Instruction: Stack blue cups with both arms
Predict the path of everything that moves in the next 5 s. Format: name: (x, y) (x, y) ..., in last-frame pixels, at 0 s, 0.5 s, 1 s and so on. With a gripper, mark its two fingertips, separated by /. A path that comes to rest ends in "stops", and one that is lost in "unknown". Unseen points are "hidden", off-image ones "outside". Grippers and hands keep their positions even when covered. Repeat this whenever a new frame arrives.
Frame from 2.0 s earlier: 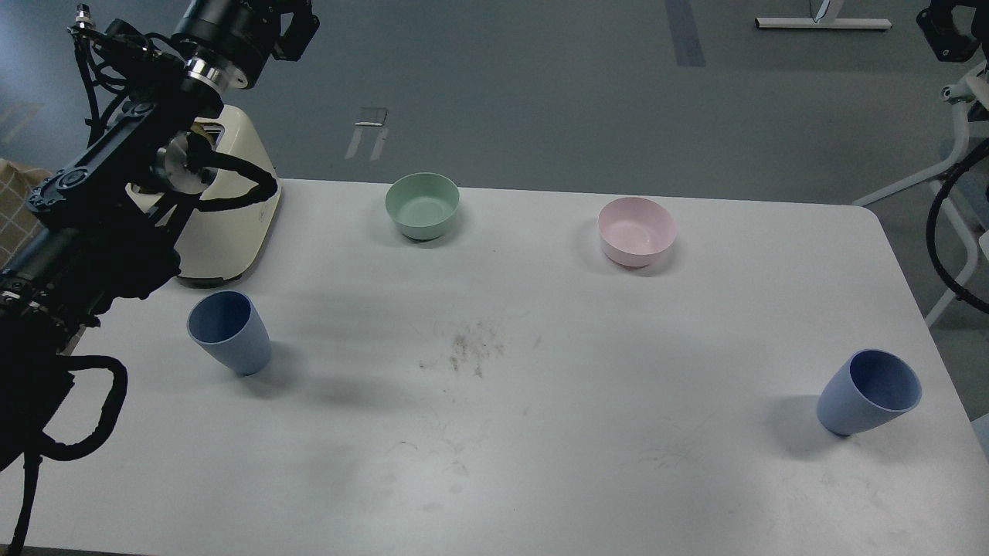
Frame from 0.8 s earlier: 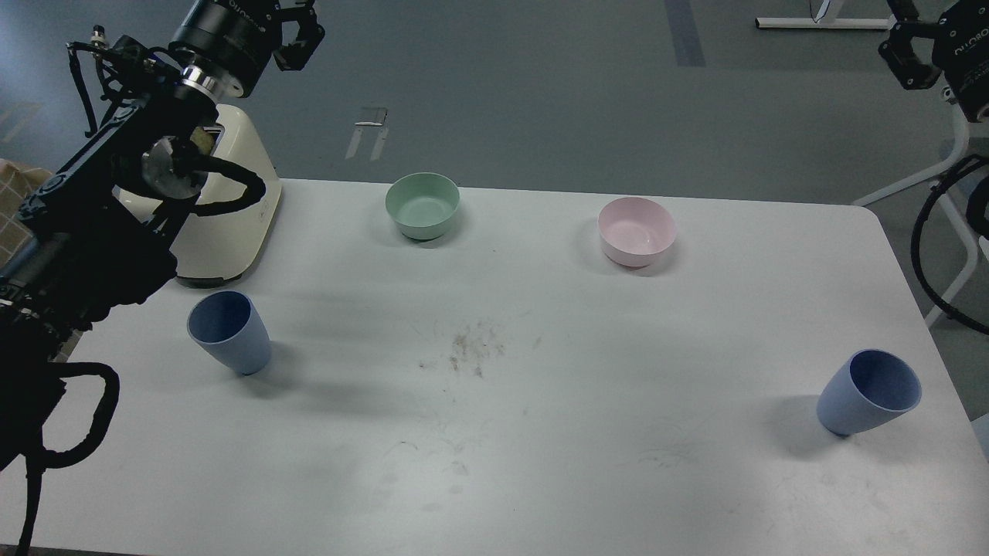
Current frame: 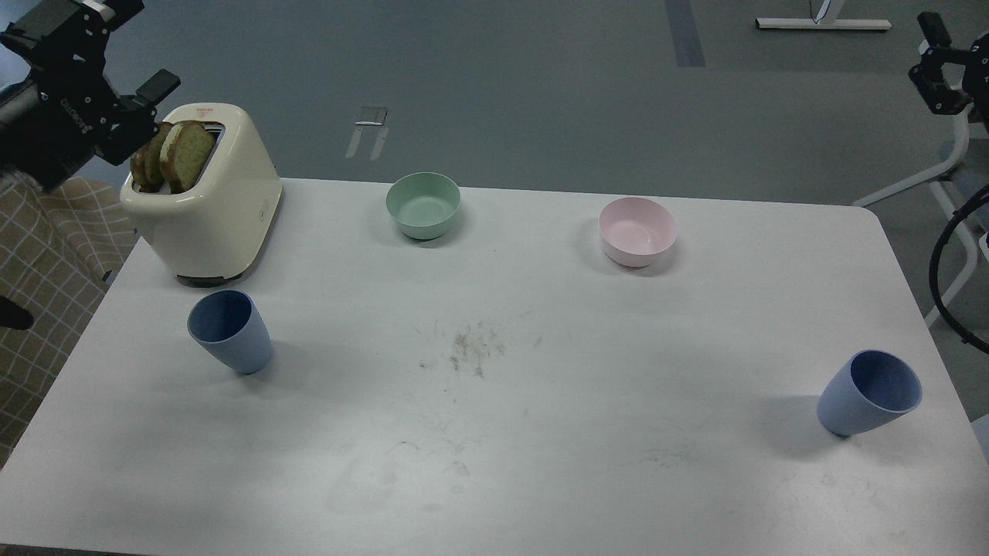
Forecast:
blue cup: (230, 332) (230, 332) (230, 332) (230, 332) (238, 329) (300, 255) (474, 279) (498, 300) (496, 310) stops
robot's left gripper: (138, 6)/(166, 69) (224, 212)/(184, 205) (226, 283)/(186, 269) (222, 301)/(201, 294) (207, 308)/(207, 308) (278, 219)/(278, 219) (489, 241)/(489, 241) (495, 271)/(495, 271) (500, 291)/(485, 270) (520, 272)/(485, 235) outside/(412, 5)
robot's right gripper: outside/(932, 10) outside/(956, 12) outside/(963, 15) outside/(957, 25) outside/(956, 34) outside/(975, 42) outside outside outside outside outside

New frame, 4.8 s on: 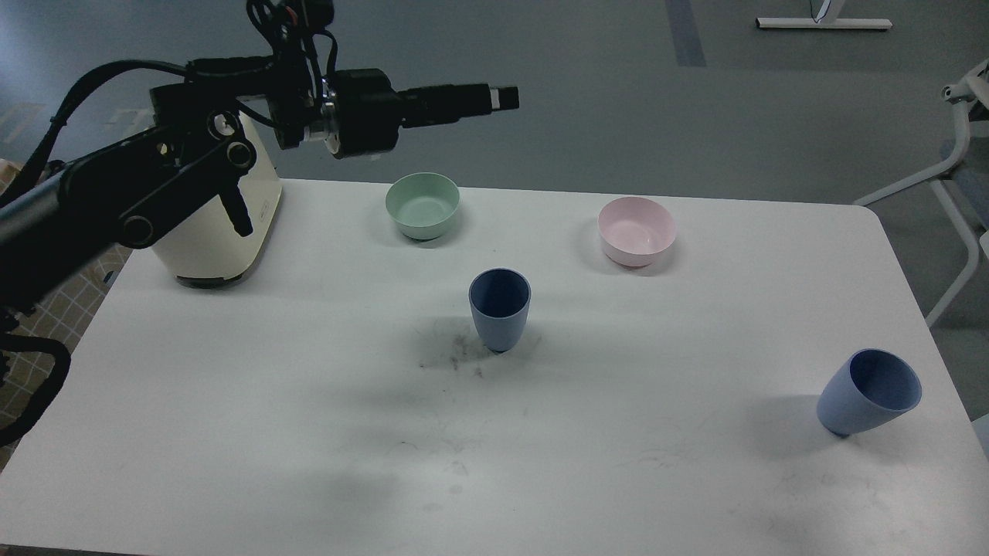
blue cup: (867, 392) (867, 392) (867, 392) (867, 392) (867, 392) (866, 391) (862, 345) (833, 239) (652, 191) (536, 226) (522, 240)
robot's left gripper: (511, 76)/(472, 92) outside outside/(262, 32) outside/(286, 59) outside/(289, 62) outside/(290, 55) outside/(291, 49) outside/(291, 47) outside/(296, 46) outside/(303, 36) outside/(304, 37)
robot's right gripper: outside outside (925, 203)/(980, 220) (897, 311)/(962, 318) (890, 380)/(949, 384) (893, 373)/(915, 376) (900, 372)/(900, 372) (899, 214)/(899, 214) (644, 169)/(644, 169) (553, 207)/(553, 207) (540, 215)/(540, 215)

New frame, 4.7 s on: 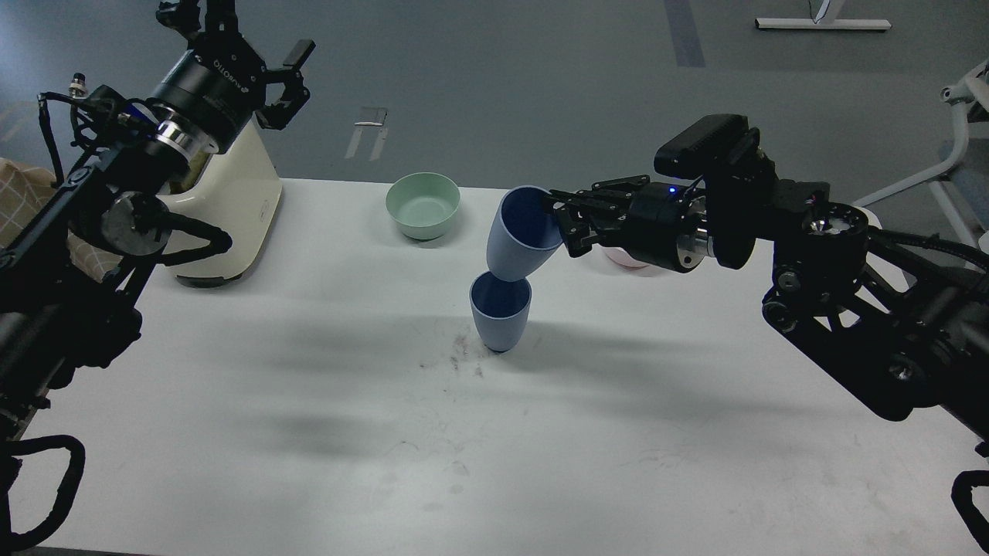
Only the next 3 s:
blue cup: (524, 232) (520, 247) (516, 262) (507, 287) stops
robot's left gripper: outside/(304, 38) outside/(302, 36) outside/(303, 38) outside/(298, 24) outside/(298, 23) outside/(291, 12) outside/(284, 10)
robot's right gripper: (548, 205)/(548, 205) (534, 223)/(534, 223) (532, 239)/(540, 234) (523, 248)/(550, 230) (563, 70)/(616, 71) outside outside/(930, 14)

